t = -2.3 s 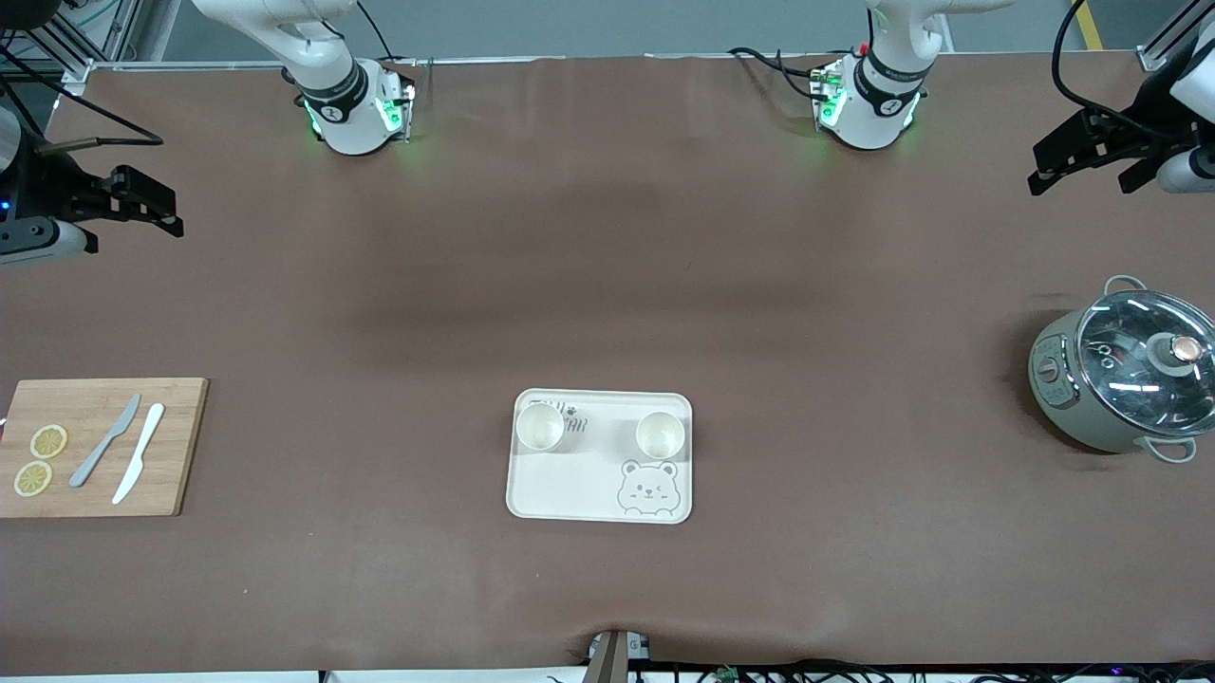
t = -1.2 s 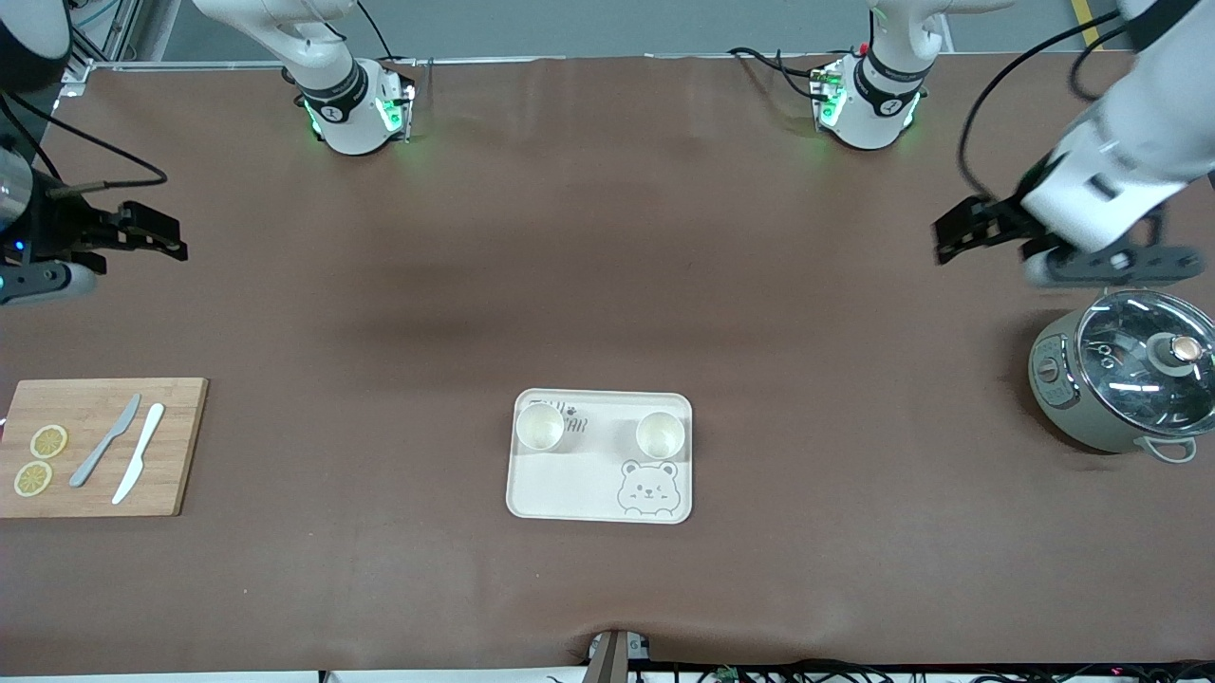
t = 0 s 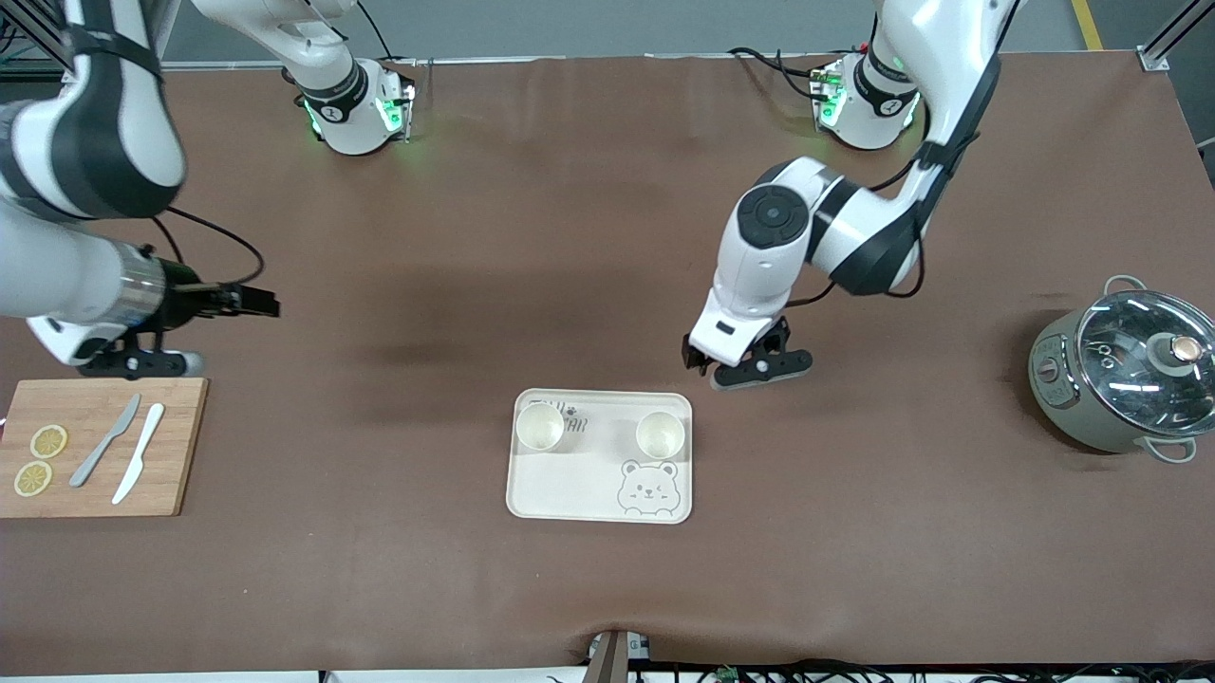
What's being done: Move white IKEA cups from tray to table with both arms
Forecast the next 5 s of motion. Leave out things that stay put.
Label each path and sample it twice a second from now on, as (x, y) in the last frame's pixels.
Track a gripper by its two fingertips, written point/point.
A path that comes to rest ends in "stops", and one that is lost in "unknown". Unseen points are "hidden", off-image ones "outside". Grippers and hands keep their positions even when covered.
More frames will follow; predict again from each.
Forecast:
white cup: (541, 425) (541, 425) (541, 425) (541, 425) (541, 425) (542, 425) (542, 423) (496, 412) (414, 388) (340, 360) (302, 354)
white cup: (659, 434) (659, 434) (659, 434) (665, 435) (708, 443) (766, 448) (886, 434) (946, 389) (947, 374) stops
robot's left gripper: (702, 369)/(752, 360) (677, 415)/(719, 404) (665, 437)/(697, 428) (680, 433)/(683, 433) (697, 444)/(699, 444) (785, 446)/(787, 445) (912, 424)/(913, 424) (969, 380)/(970, 379) (968, 378)/(987, 370) (977, 394)/(1028, 372) (996, 388)/(1052, 365)
robot's right gripper: (214, 310)/(274, 309) (297, 327)/(356, 335) (379, 360)/(433, 375) (434, 380)/(484, 399) (498, 395)/(543, 413) (521, 409)/(543, 418) (532, 418)/(533, 418) (476, 402)/(477, 403) (392, 382)/(394, 382) (315, 356)/(317, 356) (279, 352)/(281, 352)

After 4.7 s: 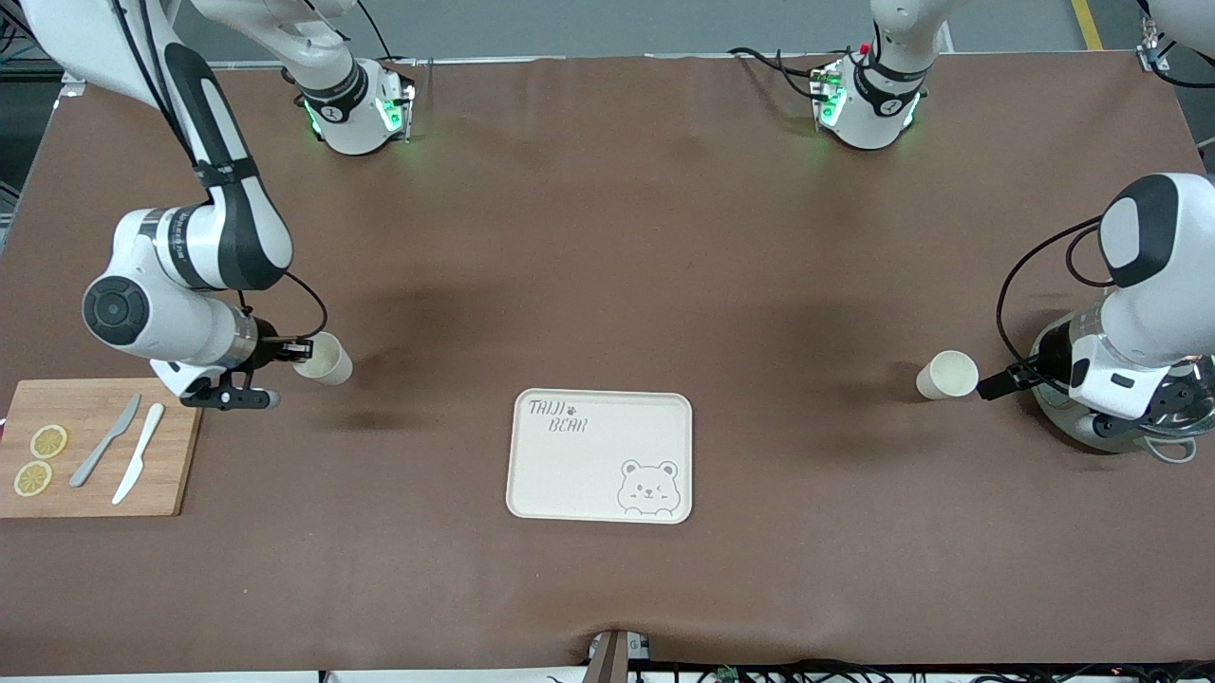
white cup: (325, 359) (289, 351) stops
robot's left gripper: (984, 392)/(1036, 370) (1011, 384)/(1068, 361) (1030, 359)/(1097, 337) (1073, 338)/(1153, 325) (1113, 334)/(1200, 326) (1115, 319)/(1206, 311) (1106, 302)/(1199, 295) (1072, 278)/(1162, 272) (1035, 267)/(1121, 265) (1037, 240)/(1122, 237) (1035, 226)/(1119, 223)
robot's right gripper: (299, 356)/(301, 356) (265, 350)/(266, 350) (260, 344)/(263, 343) (229, 338)/(268, 334) (156, 328)/(216, 318) (73, 306)/(149, 290) (53, 246)/(135, 229) (59, 220)/(141, 213) (69, 204)/(147, 204) (73, 203)/(151, 202) (79, 206)/(159, 201)

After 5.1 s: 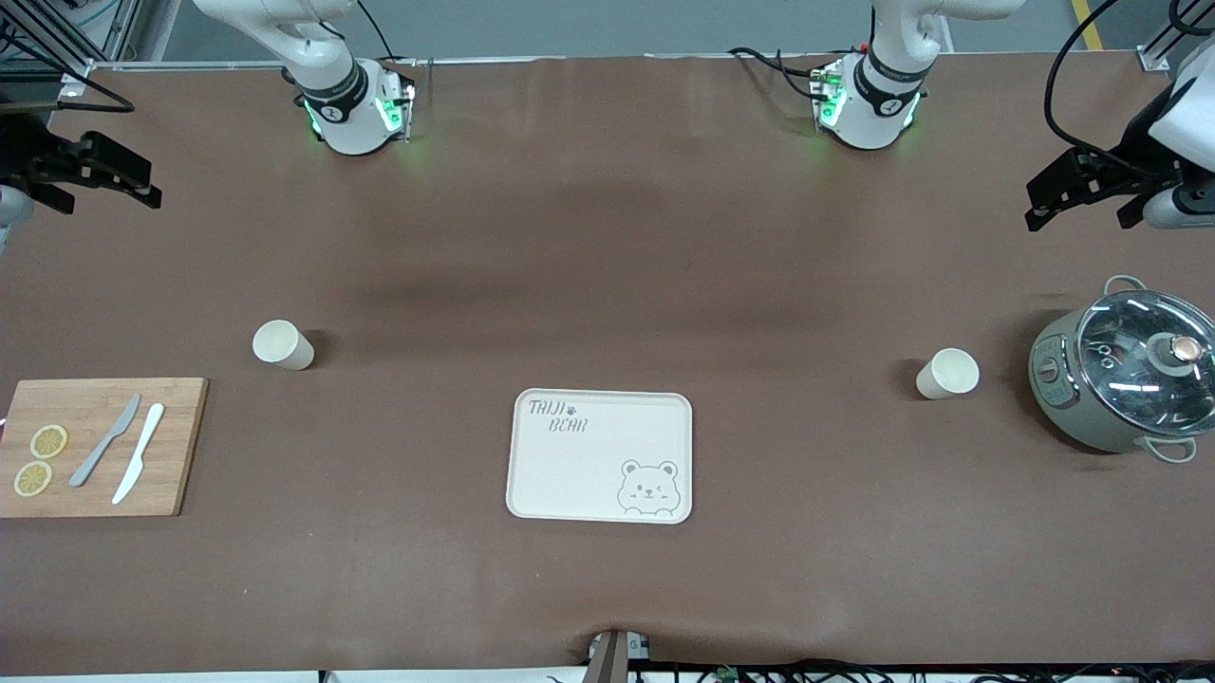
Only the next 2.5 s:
robot's left gripper: (1032, 225)/(1116, 223) (1038, 216)/(1122, 213) (1043, 216)/(1127, 212) (1051, 214)/(1135, 208) (1059, 216)/(1143, 209) (1071, 221)/(1154, 213)

